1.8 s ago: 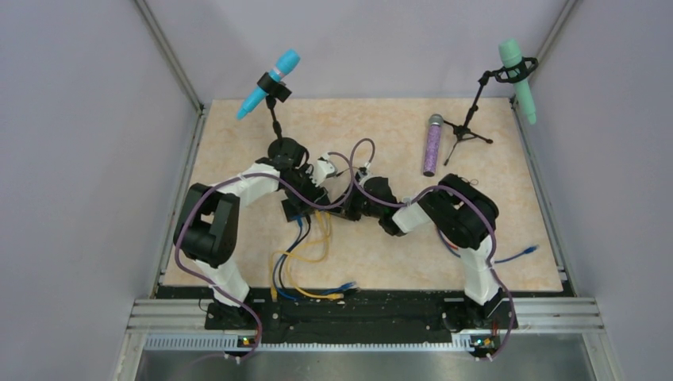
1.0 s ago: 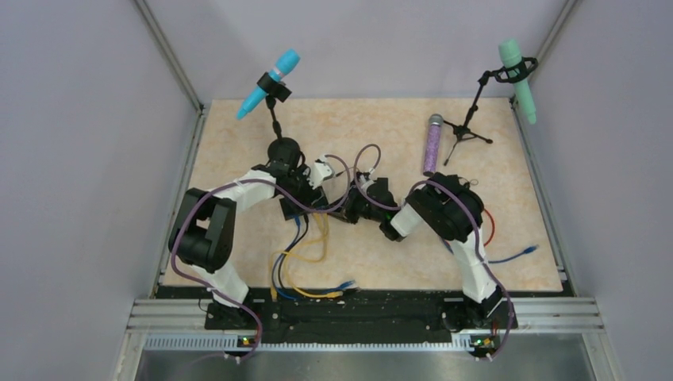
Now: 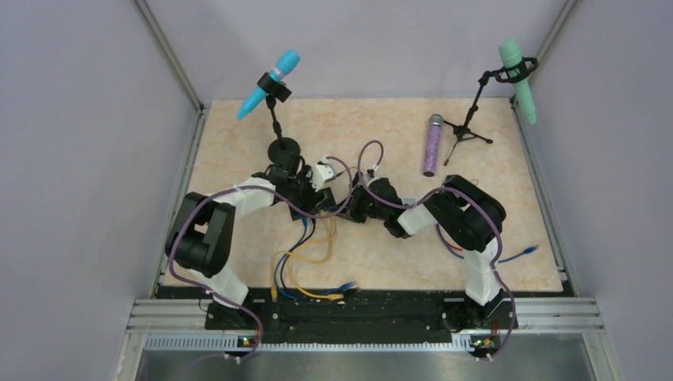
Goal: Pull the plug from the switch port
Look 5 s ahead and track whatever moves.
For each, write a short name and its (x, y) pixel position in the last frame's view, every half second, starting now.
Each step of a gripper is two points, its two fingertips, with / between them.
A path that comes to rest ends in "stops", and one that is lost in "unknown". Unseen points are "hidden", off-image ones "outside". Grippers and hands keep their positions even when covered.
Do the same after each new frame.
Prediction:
yellow ethernet cable: (313, 259) (314, 259) (317, 257) (319, 256) (326, 253) (331, 251) (317, 229) (302, 211) (298, 210) (298, 198) (311, 183)
robot's left gripper: (309, 195)/(318, 211) (310, 195)/(320, 211) (310, 195)/(320, 211) (310, 195)/(320, 211) (307, 195)/(321, 216) (291, 163)/(314, 181) (258, 163)/(290, 166) (240, 184)/(271, 178) (240, 191)/(271, 186) (238, 193)/(269, 189) (241, 197)/(272, 193)
robot's right gripper: (331, 211)/(332, 211) (333, 211)/(334, 211) (334, 211)/(335, 211) (341, 210)/(342, 211) (351, 193)/(352, 194) (362, 189)/(363, 190) (331, 171)/(332, 171) (309, 133)/(309, 134) (296, 168)/(296, 169) (288, 127)/(288, 128) (323, 104)/(323, 104)

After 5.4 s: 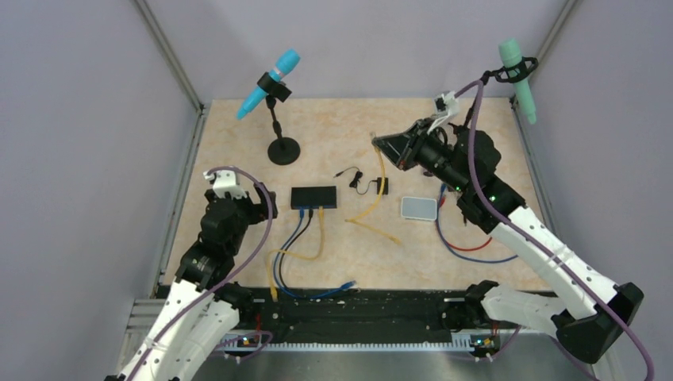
yellow ethernet cable: (374, 202) (376, 224) (376, 221) (379, 215) (379, 215) (379, 215) (380, 214) (381, 214) (381, 213) (386, 211) (390, 211)
robot's left gripper: (242, 197)/(273, 193) (247, 198)/(278, 194) (247, 199)/(277, 195) (271, 185)/(299, 195) (276, 162)/(299, 180) (290, 167)/(304, 190) (304, 176)/(309, 201) (303, 187)/(305, 212) (304, 190)/(307, 208) stops
robot's right gripper: (375, 137)/(376, 137) (363, 167)/(365, 167) (355, 164)/(359, 165) (365, 154)/(377, 156) (342, 203)/(350, 203) (321, 212)/(328, 214) (319, 215)/(327, 218) (318, 213)/(325, 217) (317, 210)/(324, 215) (322, 212)/(326, 216) (324, 210)/(327, 212)

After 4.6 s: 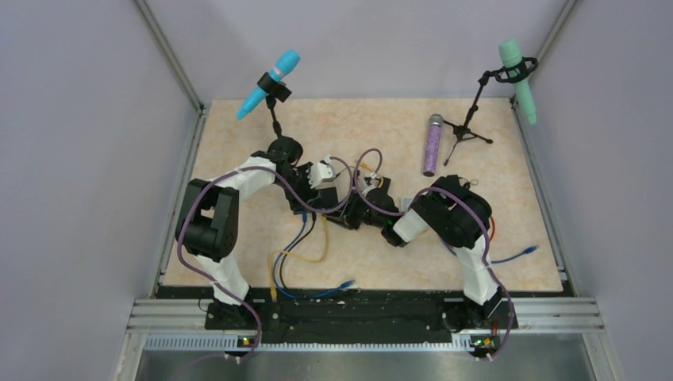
yellow ethernet cable: (300, 255) (300, 256) (300, 256) (300, 256) (300, 256) (301, 256) (302, 259) (303, 263) (302, 258) (290, 240) (288, 225)
robot's left gripper: (305, 194)/(309, 211) (306, 195)/(310, 212) (306, 195)/(310, 212) (306, 195)/(310, 212) (306, 195)/(310, 212) (306, 196)/(311, 213) (306, 198)/(312, 214) (306, 197)/(312, 214) (300, 181)/(314, 204) (247, 159)/(280, 165) (212, 199)/(239, 180)
robot's right gripper: (324, 213)/(327, 216) (324, 210)/(326, 212) (323, 210)/(326, 213) (324, 211)/(325, 212) (324, 212)/(325, 213) (325, 215)/(325, 215) (327, 218)/(327, 219) (330, 217)/(331, 218) (337, 219)/(337, 219) (315, 194)/(315, 195) (287, 164)/(287, 164)

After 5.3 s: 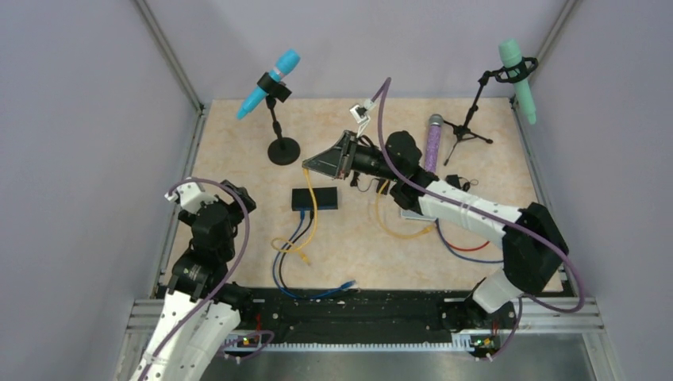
yellow ethernet cable: (301, 221) (359, 221) (399, 225) (386, 229) (382, 221) (381, 217) (381, 217) (381, 217) (382, 216) (378, 218) (377, 219)
robot's left gripper: (216, 207)/(243, 188) (229, 209)/(256, 193) (238, 209)/(266, 196) (238, 208)/(267, 196) (242, 211)/(271, 199) (246, 212)/(274, 201) (251, 212)/(279, 202) (251, 210)/(279, 200) stops
robot's right gripper: (304, 163)/(304, 162) (393, 151)/(394, 151) (405, 186)/(407, 185) (365, 182)/(366, 182) (355, 164)/(369, 160) (373, 165)/(393, 160) (372, 213)/(390, 211) (361, 219)/(378, 215) (360, 217)/(361, 217) (358, 221)/(368, 219) (366, 198)/(383, 193)

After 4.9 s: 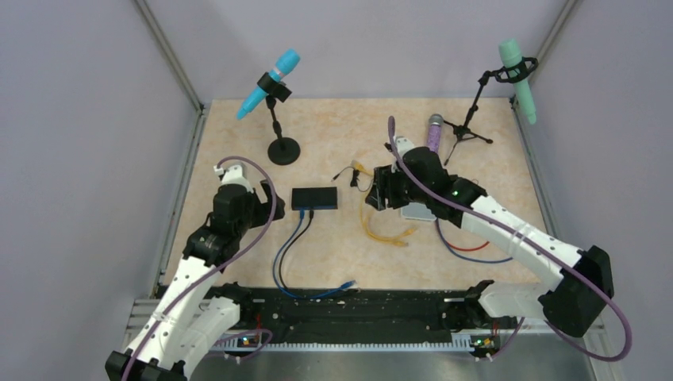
robot's left gripper: (254, 209)/(282, 201) (262, 182)/(292, 181) (267, 172)/(295, 181) (286, 201)/(311, 205) (295, 213)/(315, 213) (303, 221)/(320, 219) (286, 228)/(309, 224) (278, 174)/(303, 186) (285, 170)/(296, 190) (285, 181)/(294, 201) (286, 187)/(295, 206)
robot's right gripper: (367, 199)/(382, 195) (341, 207)/(355, 207) (318, 192)/(332, 194) (325, 198)/(341, 199) (322, 198)/(337, 199) (320, 193)/(334, 192) (325, 188)/(341, 186) (328, 194)/(342, 196) (321, 201)/(333, 204) (318, 204)/(330, 208) (317, 206)/(328, 211)

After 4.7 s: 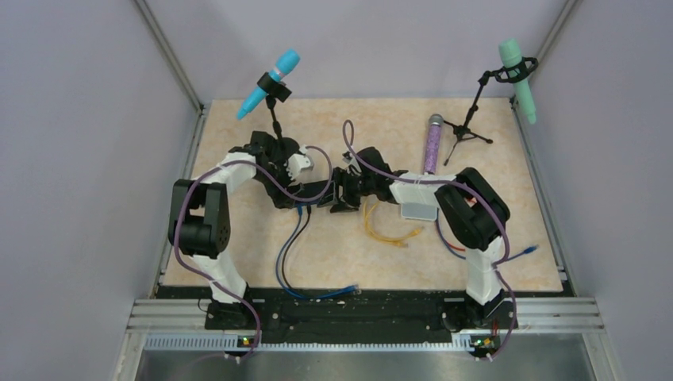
robot's right gripper: (318, 206)/(329, 211) (316, 208)/(328, 213) (315, 209)/(326, 215) (310, 205)/(317, 211) stops

